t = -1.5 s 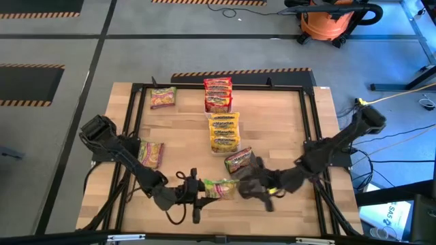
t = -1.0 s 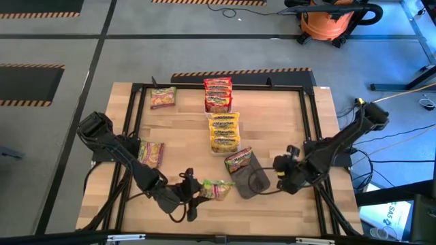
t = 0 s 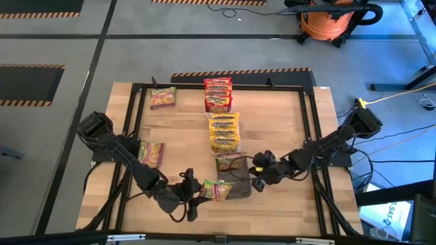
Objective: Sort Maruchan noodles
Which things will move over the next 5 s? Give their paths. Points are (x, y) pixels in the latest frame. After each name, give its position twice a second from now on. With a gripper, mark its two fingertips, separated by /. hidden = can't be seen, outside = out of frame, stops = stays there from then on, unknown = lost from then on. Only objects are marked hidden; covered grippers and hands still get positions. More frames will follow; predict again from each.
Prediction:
dark gray plastic tray: (234, 177) (230, 177) (226, 177) stops
green and pink noodle packet: (216, 190) hidden hidden hidden hidden hidden hidden hidden (224, 170) stops
robot's left gripper: (212, 191)/(213, 197) (216, 189)/(217, 195) (214, 165)/(214, 172) (216, 168)/(216, 174) (219, 170)/(218, 176) (221, 167)/(220, 177) (224, 160)/(224, 169) (229, 161)/(230, 171) (234, 162)/(235, 167) (236, 164)/(237, 168) (223, 166)/(223, 170)
robot's right gripper: (249, 172)/(249, 171) (244, 174)/(244, 173) (261, 170)/(261, 169) stops

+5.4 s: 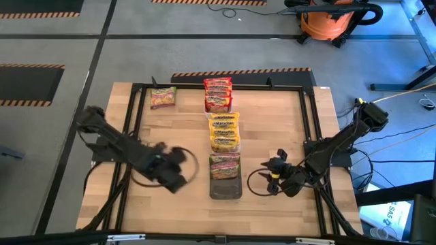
green and pink noodle packet: (150, 155) hidden (149, 154) (171, 163) (177, 182) (187, 196) (200, 214) (203, 217) (211, 217) stops
robot's left gripper: (181, 163)/(183, 167) (156, 155)/(158, 157) (151, 153)/(151, 153) (171, 173)/(171, 173) (179, 188)/(179, 188) (180, 195)/(180, 195) (197, 209)/(197, 209) (195, 217)/(195, 217) (209, 216)/(209, 216) (208, 215)/(208, 215) (198, 219)/(198, 219)
robot's right gripper: (258, 173)/(261, 166) (258, 174)/(261, 164) (258, 173)/(261, 165) (258, 173)/(261, 165) (258, 174)/(261, 165) (258, 174)/(261, 166) (258, 174)/(261, 166) (258, 174)/(261, 166) (257, 175)/(260, 166) (250, 194)/(250, 184) (226, 224)/(225, 216)

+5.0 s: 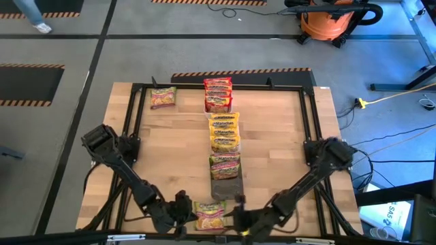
green and pink noodle packet: (210, 216) (211, 216) (215, 216) (224, 215) (224, 215) (232, 215) (252, 215) (262, 214) stops
robot's left gripper: (198, 219)/(198, 219) (200, 217)/(200, 217) (201, 218)/(201, 218) (200, 219)/(200, 219) (203, 216)/(203, 216) (205, 215)/(205, 215) (207, 218)/(207, 218) (223, 231)/(223, 231) (236, 239)/(236, 239) outside (240, 241)/(240, 241)
robot's right gripper: (226, 224)/(225, 216) (213, 216)/(213, 215) (219, 216)/(219, 216) (231, 214)/(231, 214) (232, 218)/(232, 218) (234, 218)/(234, 218) (256, 215)/(256, 215) (269, 203)/(269, 203) (267, 204)/(267, 200) (270, 214)/(268, 199) (265, 212)/(264, 198)

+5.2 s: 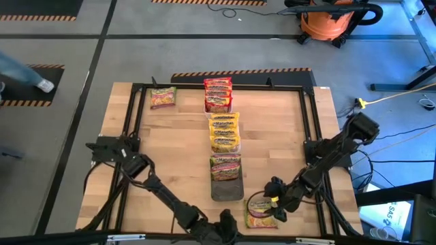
green and pink noodle packet: (262, 214) (258, 217) (257, 230) (257, 230) (251, 223) (237, 206) (225, 181) (227, 183) stops
robot's left gripper: (247, 239)/(247, 239) (248, 235)/(248, 235) (248, 233)/(248, 233) (247, 234)/(247, 234) (225, 233)/(225, 233) (203, 216)/(203, 216) (200, 215)/(200, 215) (202, 212)/(202, 212) (203, 212)/(203, 212) (203, 213)/(203, 213) (190, 153)/(190, 153)
robot's right gripper: (264, 212)/(264, 198) (261, 219)/(260, 206) (260, 224)/(259, 218) (258, 225)/(258, 225) (257, 217)/(257, 217) (243, 196)/(243, 196) (229, 174)/(229, 174) (230, 175)/(230, 175) (230, 179)/(230, 176) (235, 189)/(234, 179) (254, 181)/(255, 172)

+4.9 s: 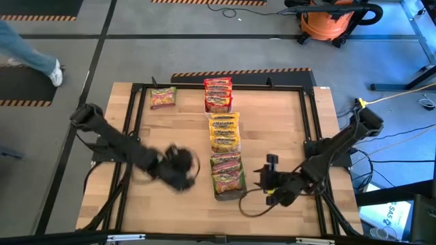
green and pink noodle packet: (163, 97) (163, 97) (163, 99) (166, 111) (178, 147) (190, 180) (203, 210) (207, 210) (208, 209) (217, 212) (224, 213)
robot's left gripper: (196, 170)/(196, 170) (175, 110)/(175, 110) (165, 92)/(165, 92) (168, 108)/(168, 108) (181, 142)/(181, 142) (189, 187)/(189, 187) (200, 210)/(200, 210) (216, 212)/(216, 212) (183, 197)/(183, 197) (202, 218)/(202, 218) (210, 221)/(210, 221)
robot's right gripper: (253, 183)/(253, 173) (256, 169)/(257, 163) (256, 166)/(258, 160) (256, 166)/(257, 161) (256, 170)/(257, 165) (258, 192)/(258, 186) (260, 206)/(259, 201) (260, 210)/(259, 204) (266, 215)/(264, 209) (268, 216)/(266, 210) (263, 216)/(263, 209)

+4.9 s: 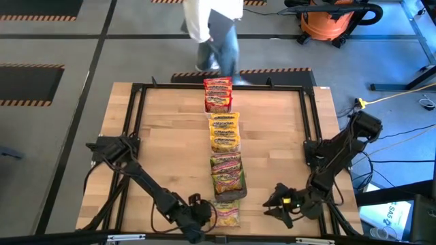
green and pink noodle packet: (223, 213) (228, 215) (228, 216) (228, 217) (227, 216) (229, 214) (228, 214) (236, 232) (243, 234) (238, 229) (230, 222)
robot's left gripper: (209, 221)/(209, 221) (216, 222)/(216, 222) (218, 223)/(218, 223) (221, 226)/(221, 226) (214, 228)/(214, 228) (217, 226)/(217, 226) (218, 228)/(218, 228) (215, 236)/(215, 236) (229, 221)/(229, 228) (235, 219)/(233, 232) (231, 220)/(230, 232)
robot's right gripper: (264, 213)/(264, 207) (247, 221)/(250, 212) (232, 221)/(237, 213) (230, 225)/(235, 215) (230, 224)/(235, 214) (227, 222)/(232, 213) (227, 222)/(229, 217) (238, 237)/(239, 232) (250, 239)/(249, 234) (242, 235)/(241, 229) (232, 229)/(232, 223)

